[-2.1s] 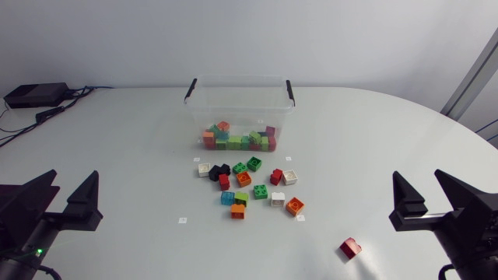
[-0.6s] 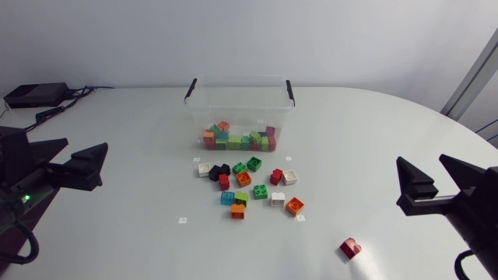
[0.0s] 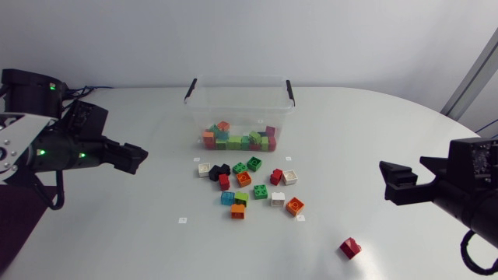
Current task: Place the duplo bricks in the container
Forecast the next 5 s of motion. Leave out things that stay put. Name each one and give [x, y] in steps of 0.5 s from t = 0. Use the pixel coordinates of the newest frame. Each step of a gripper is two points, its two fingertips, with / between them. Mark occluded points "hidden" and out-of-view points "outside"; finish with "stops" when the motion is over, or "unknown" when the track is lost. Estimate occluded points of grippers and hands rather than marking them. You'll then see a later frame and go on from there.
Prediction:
white duplo brick: [204, 170] [204, 170] [204, 170] [204, 170] [204, 169] [203, 169] [198, 167] [191, 157] [181, 118] [195, 93] [214, 93]
red duplo brick: [350, 248] [350, 248] [350, 248] [350, 248] [350, 248] [350, 248] [350, 248] [351, 247] [352, 238] [338, 192] [316, 153]
robot's left gripper: [121, 149]/[150, 159] [164, 158]/[178, 179] [182, 161]/[187, 182] [195, 159]/[197, 179] [201, 161]/[203, 179] [207, 165]/[207, 177] [206, 174]/[206, 182] [193, 160]/[193, 169] [182, 116]/[183, 125] [199, 90]/[203, 97] [204, 80]/[212, 89]
robot's right gripper: [375, 168]/[417, 164] [367, 179]/[404, 168] [350, 200]/[377, 180] [345, 210]/[369, 188] [344, 231]/[364, 209] [344, 248]/[361, 227] [345, 259]/[357, 241] [348, 261]/[355, 250] [354, 247]/[359, 240] [342, 198]/[347, 191] [313, 163]/[319, 157]

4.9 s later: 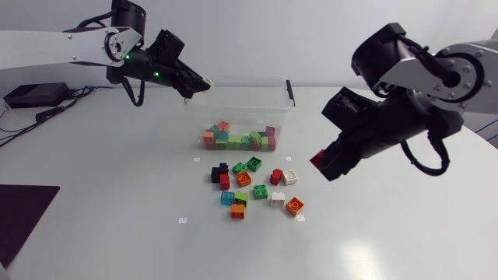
white duplo brick: [206, 85] [244, 128] [250, 124] [250, 124] [250, 124] [249, 124] [247, 123] stops
red duplo brick: [321, 161] [296, 122] [277, 97] [273, 84] [264, 89] [257, 127] [255, 127] stops
black duplo brick: [219, 172] [219, 172] [219, 172] [219, 172] [220, 172] [221, 172] [219, 170] [216, 169] [214, 149] [211, 116] [208, 84]
robot's left gripper: [205, 84]/[210, 90] [195, 75]/[211, 91] [191, 122]/[199, 149] [200, 149]/[203, 176] [212, 167]/[213, 194] [218, 165]/[218, 191] [220, 165]/[220, 185] [220, 175]/[220, 187] [205, 145]/[206, 158] [203, 105]/[207, 118] [206, 81]/[213, 90]
robot's right gripper: [320, 170]/[326, 164] [295, 132]/[301, 126] [276, 104]/[283, 100] [272, 87]/[279, 84] [264, 85]/[271, 81] [259, 82]/[281, 72] [265, 107]/[289, 94] [272, 125]/[296, 110] [278, 164]/[301, 144] [278, 190]/[299, 171] [283, 189]/[303, 170]

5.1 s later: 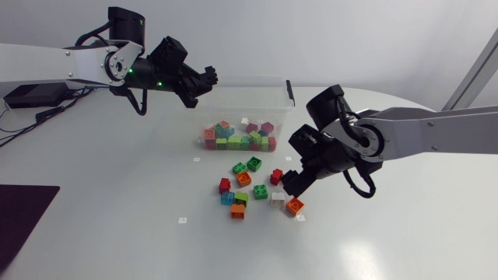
black duplo brick: [208, 78] [214, 101] [219, 124] [222, 133] stops
red duplo brick: [225, 186] [225, 186] [225, 186] [225, 186] [225, 186] [225, 185] [226, 184] [226, 188] [213, 173] [198, 135] [199, 99]
robot's left gripper: [206, 82]/[213, 91] [195, 71]/[211, 89] [171, 104]/[180, 135] [190, 159]/[189, 196] [207, 172]/[205, 204] [218, 170]/[216, 198] [226, 172]/[224, 198] [227, 189]/[225, 202] [211, 173]/[210, 185] [197, 143]/[198, 156] [196, 95]/[201, 106]
robot's right gripper: [284, 189]/[304, 171] [285, 195]/[306, 179] [280, 187]/[299, 175] [288, 183]/[297, 178] [296, 169]/[305, 164] [298, 155]/[307, 150] [289, 135]/[299, 130] [280, 116]/[290, 110] [265, 103]/[275, 99] [254, 95]/[263, 91] [247, 97]/[267, 88]

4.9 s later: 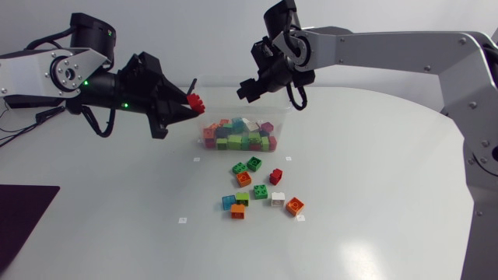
red duplo brick: [195, 103] [215, 81] [222, 75] [240, 117] [247, 134] stops
orange duplo brick: [294, 206] [294, 206] [294, 206] [294, 206] hidden [294, 206] hidden [297, 159] [293, 137] [285, 121] [275, 107]
robot's left gripper: [196, 106]/[199, 118] [213, 85]/[220, 94] [220, 80]/[229, 86] [212, 78]/[230, 91] [189, 94]/[204, 119] [195, 152]/[201, 183] [210, 181]/[212, 214] [216, 189]/[219, 220] [224, 191]/[228, 217] [230, 203]/[232, 216] [218, 204]/[219, 215]
robot's right gripper: [246, 98]/[265, 90] [263, 90]/[288, 79] [285, 133]/[309, 119] [286, 189]/[306, 169] [287, 210]/[305, 189] [289, 224]/[303, 206] [292, 216]/[299, 207] [296, 179]/[304, 171] [290, 146]/[299, 139] [277, 118]/[287, 112] [266, 102]/[275, 97]

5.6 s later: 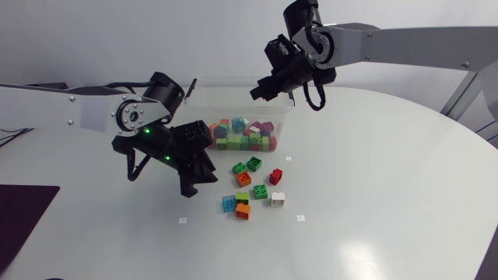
orange duplo brick: [265, 91] hidden hidden [271, 131] [271, 131] [271, 131] hidden hidden [271, 131] stops
translucent blue duplo brick: [229, 203] [229, 203] [229, 204] [227, 203] [215, 188] [205, 138] [207, 96] [213, 89] [218, 81] [233, 124] [236, 132]
white duplo brick: [278, 199] [278, 199] [278, 199] [278, 199] [278, 199] [278, 199] [279, 199] [286, 199] [293, 180] [290, 138] [281, 103]
robot's left gripper: [215, 174]/[217, 186] [222, 195]/[224, 225] [231, 195]/[234, 220] [228, 207]/[229, 219] [214, 190]/[215, 201] [206, 140]/[210, 150] [207, 98]/[213, 107] [212, 92]/[218, 100] [216, 84]/[224, 90] [209, 78]/[228, 92] [196, 85]/[216, 106]
robot's right gripper: [260, 98]/[269, 94] [254, 93]/[278, 82] [281, 107]/[310, 93] [282, 156]/[310, 138] [273, 190]/[302, 177] [265, 195]/[294, 188] [271, 201]/[297, 195] [279, 205]/[294, 201] [287, 186]/[299, 184] [283, 148]/[295, 146] [275, 105]/[286, 104]

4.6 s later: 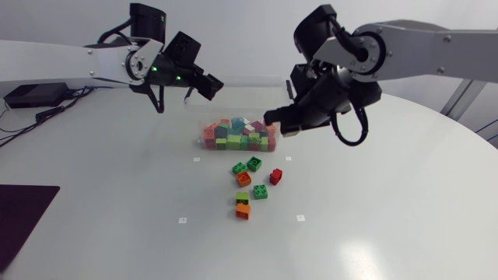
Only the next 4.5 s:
white duplo brick: [289, 130] [279, 96] [267, 83] [264, 119] [229, 133] stops
orange duplo brick: [243, 211] [243, 211] [243, 211] [243, 211] [243, 211] [243, 211] [243, 211] [245, 218] [246, 225] [245, 226]
robot's left gripper: [204, 74]/[225, 88] [198, 101]/[216, 124] [219, 149]/[226, 179] [226, 165]/[232, 194] [229, 189]/[230, 220] [234, 205]/[229, 238] [244, 205]/[239, 235] [248, 216]/[244, 235] [240, 228]/[236, 241] [230, 221]/[225, 246]
robot's right gripper: [282, 135]/[294, 133] [272, 100]/[283, 99] [261, 87]/[272, 87] [253, 83]/[275, 80] [259, 60]/[290, 54] [282, 111]/[313, 103] [286, 161]/[314, 148] [286, 176]/[312, 160] [273, 197]/[295, 179] [272, 184]/[291, 167]

